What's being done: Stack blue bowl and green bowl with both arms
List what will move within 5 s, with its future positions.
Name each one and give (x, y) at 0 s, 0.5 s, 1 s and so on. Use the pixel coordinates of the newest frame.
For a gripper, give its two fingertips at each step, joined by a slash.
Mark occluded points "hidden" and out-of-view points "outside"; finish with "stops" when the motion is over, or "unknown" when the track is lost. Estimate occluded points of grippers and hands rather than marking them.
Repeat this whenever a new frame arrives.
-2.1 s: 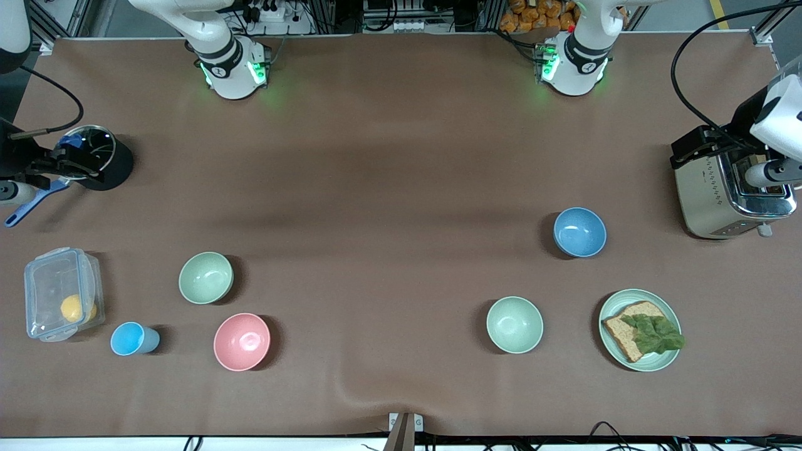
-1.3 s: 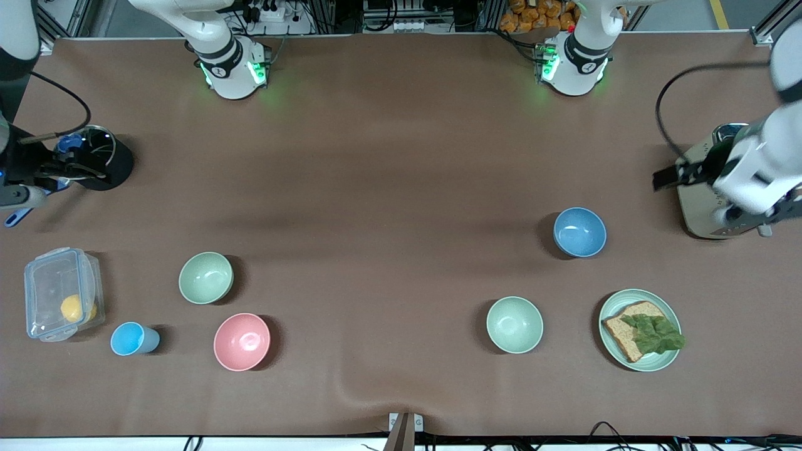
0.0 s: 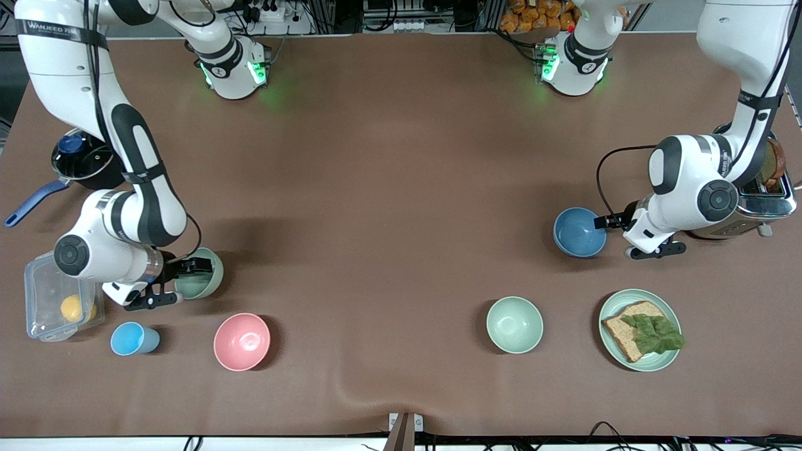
green bowl: (198, 274) (205, 273) (205, 273) (212, 273) (250, 269) (322, 262) (368, 259) (376, 258) stops
blue bowl: (580, 232) (583, 231) (583, 229) (581, 232) (577, 231) (567, 225) (551, 224) (533, 225) (514, 225) (505, 223) (503, 222)
robot's left gripper: (598, 226)/(628, 221) (601, 226)/(612, 224) (604, 227)/(606, 227) (602, 230)/(604, 230) (601, 228)/(603, 228) (595, 224)/(597, 224) (578, 222)/(580, 222) (558, 220)/(560, 220) (539, 220)/(540, 219) (531, 218)/(533, 217) (528, 217)/(530, 216)
robot's right gripper: (179, 275)/(210, 269) (175, 282)/(207, 275) (176, 282)/(208, 275) (188, 283)/(207, 279) (211, 277)/(212, 276) (294, 264)/(296, 263) (352, 255)/(354, 255) (334, 256)/(355, 267) (315, 256)/(328, 285) (342, 255)/(350, 286) (342, 256)/(350, 287)

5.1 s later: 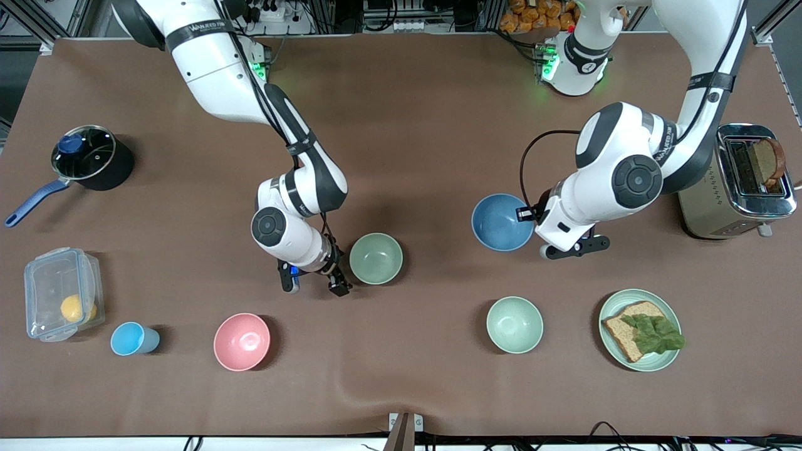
blue bowl: (503, 222) (493, 223) (453, 233) (388, 252) (381, 254) stops
robot's left gripper: (528, 217)/(530, 216) (525, 216)/(527, 216) (478, 222)/(480, 221) (409, 240)/(411, 239) (398, 243)/(399, 242) (395, 243)/(397, 243) (394, 241)/(396, 241) (392, 244)/(398, 240) (387, 256)/(408, 245) (487, 247)/(526, 228) (606, 217)/(652, 205)
robot's right gripper: (342, 256)/(349, 287) (341, 257)/(349, 287) (341, 257)/(349, 287) (339, 257)/(348, 288) (338, 258)/(346, 288) (338, 258)/(346, 289) (337, 259)/(345, 289) (337, 259)/(345, 289) (338, 262)/(344, 293) (291, 264)/(310, 292) (206, 244)/(246, 251)

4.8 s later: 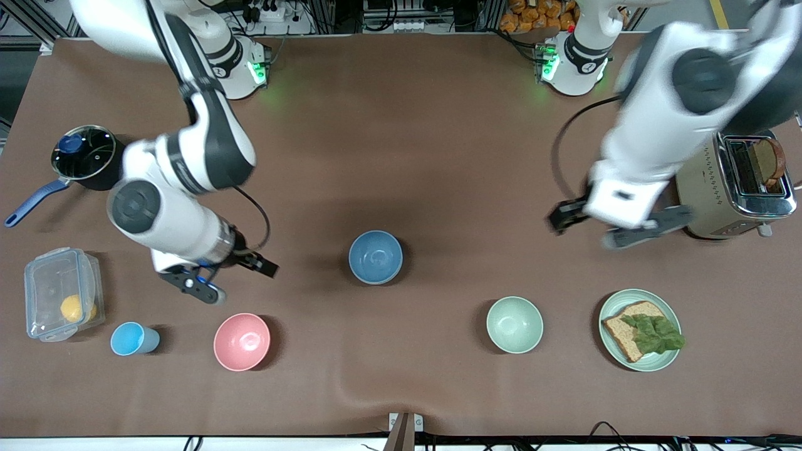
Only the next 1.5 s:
robot's left gripper: (560, 231)/(603, 215) (629, 206)/(677, 199) (645, 182)/(696, 178) (658, 175)/(710, 170)
robot's right gripper: (238, 253)/(272, 270) (143, 227)/(189, 229) (79, 198)/(131, 195) (58, 184)/(112, 182)

